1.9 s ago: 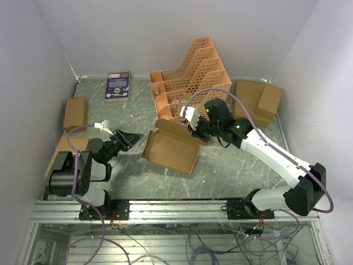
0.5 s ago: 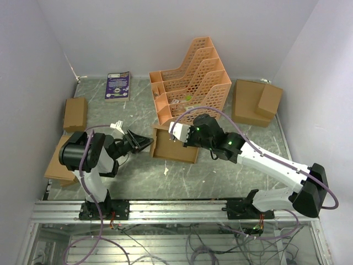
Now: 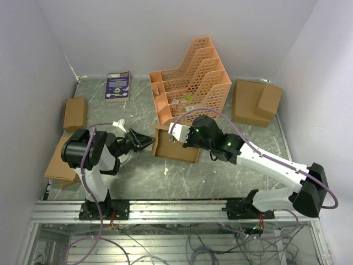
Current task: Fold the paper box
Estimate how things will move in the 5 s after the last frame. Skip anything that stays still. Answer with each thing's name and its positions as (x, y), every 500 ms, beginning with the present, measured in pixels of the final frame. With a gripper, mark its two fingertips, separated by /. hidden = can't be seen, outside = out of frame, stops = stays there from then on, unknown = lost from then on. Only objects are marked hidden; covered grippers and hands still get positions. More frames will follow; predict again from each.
robot's left gripper: (154, 141)/(155, 139) (155, 140)/(156, 138) (156, 140)/(159, 138) (155, 138)/(158, 137) (154, 137)/(159, 136) (153, 135)/(158, 135) (151, 135)/(157, 135) (148, 138)/(155, 139) stops
robot's right gripper: (187, 133)/(188, 132) (186, 135)/(186, 134) (185, 141)/(185, 140) (185, 139)/(185, 138) (186, 136)/(186, 135) (185, 135)/(186, 135) (186, 138)/(186, 137) (183, 141)/(183, 140) stops

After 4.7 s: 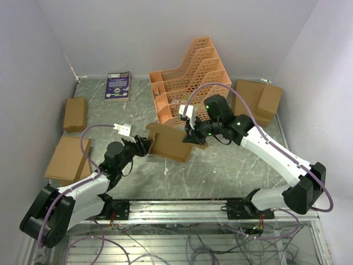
brown cardboard box with flaps: (172, 142) (171, 142) (171, 141) (171, 140) (171, 140) (171, 140) (172, 139) (173, 140) (173, 136) (173, 132) (173, 130)
robot's left gripper: (146, 138)/(152, 140) (146, 137)/(151, 139) (146, 136)/(149, 136) (146, 135)/(150, 135) (149, 136)/(149, 136) (150, 137)/(150, 137) (151, 138)/(151, 138) (152, 138)/(152, 138) (151, 135)/(151, 135) (150, 127)/(150, 127) (155, 124)/(155, 124)
robot's right gripper: (183, 141)/(183, 140) (182, 141)/(182, 140) (182, 141)/(182, 140) (181, 140)/(181, 140) (182, 137)/(182, 135) (183, 132)/(186, 124) (184, 136)/(186, 122) (186, 131)/(186, 130) (187, 125)/(187, 124) (184, 126)/(184, 126) (184, 129)/(184, 128)

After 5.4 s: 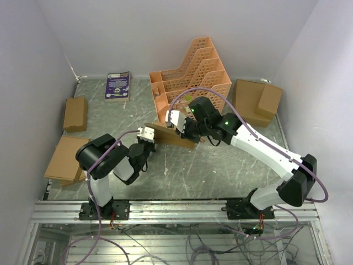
brown cardboard box with flaps: (173, 136) (173, 136) (172, 136) (172, 136) (171, 135) (171, 135) (171, 133) (170, 127) (171, 125) stops
robot's left gripper: (155, 132)/(155, 132) (154, 133)/(155, 134) (153, 135)/(155, 136) (151, 135)/(155, 136) (148, 135)/(151, 137) (150, 133)/(153, 135) (151, 129)/(155, 132) (151, 127)/(155, 129) (152, 122)/(156, 124) (153, 119)/(157, 121) (153, 119)/(155, 120)
robot's right gripper: (181, 137)/(181, 136) (181, 139)/(181, 138) (181, 140)/(181, 140) (180, 141)/(180, 140) (180, 141)/(180, 140) (180, 144)/(180, 143) (179, 144)/(180, 144) (179, 136)/(179, 135) (179, 129)/(180, 128) (180, 125)/(180, 124) (180, 126)/(180, 125)

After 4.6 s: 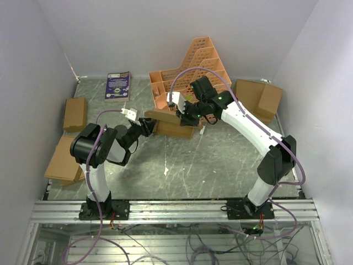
brown cardboard box with flaps: (172, 124) (171, 124) (170, 123) (167, 123) (167, 124) (168, 124) (167, 124) (169, 121) (170, 131) (171, 145) (172, 149)
robot's left gripper: (153, 119)/(157, 121) (153, 119)/(153, 119) (149, 117)/(152, 118) (149, 115)/(151, 116) (147, 118)/(151, 119) (147, 123)/(151, 124) (150, 121)/(150, 121) (148, 116)/(148, 116) (154, 141)/(154, 141) (149, 154)/(149, 154) (150, 156)/(151, 156)
robot's right gripper: (180, 125)/(180, 124) (180, 126)/(180, 125) (178, 126)/(178, 125) (177, 126)/(177, 125) (175, 130)/(175, 130) (176, 132)/(176, 131) (175, 133)/(175, 132) (175, 127)/(175, 126) (184, 124)/(184, 122) (188, 142)/(189, 138) (187, 137)/(187, 136)

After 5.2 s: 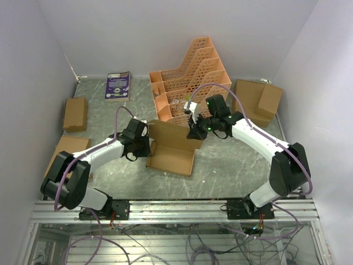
robot's left gripper: (150, 155)/(151, 155) (151, 153)/(153, 153) (150, 150)/(153, 151) (151, 152)/(153, 152) (150, 149)/(155, 150) (150, 145)/(154, 146) (149, 147)/(153, 147) (150, 144)/(155, 145) (151, 143)/(151, 143) (148, 144)/(151, 144) (149, 140)/(154, 140)
robot's right gripper: (187, 137)/(187, 136) (187, 138)/(188, 138) (187, 139)/(187, 138) (188, 137)/(188, 137) (187, 138)/(187, 138) (186, 140)/(186, 139) (184, 142)/(184, 141) stops

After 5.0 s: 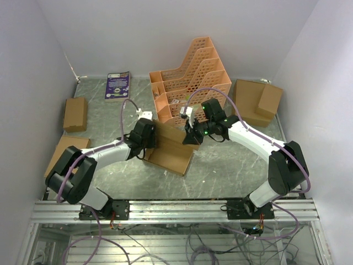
robot's left gripper: (149, 140)/(154, 140) (148, 142)/(153, 142) (148, 142)/(149, 142) (148, 142)/(151, 142) (148, 143)/(150, 143) (144, 145)/(151, 145) (141, 143)/(153, 142) (140, 148)/(151, 147) (146, 145)/(154, 144) (144, 142)/(153, 139) (140, 145)/(149, 142)
robot's right gripper: (183, 143)/(183, 143) (182, 143)/(182, 142) (181, 142)/(181, 142) (181, 142)/(181, 142) (181, 143)/(181, 142) (181, 142)/(181, 142) (182, 140)/(182, 140) (183, 140)/(183, 139) (185, 136)/(185, 136) stops

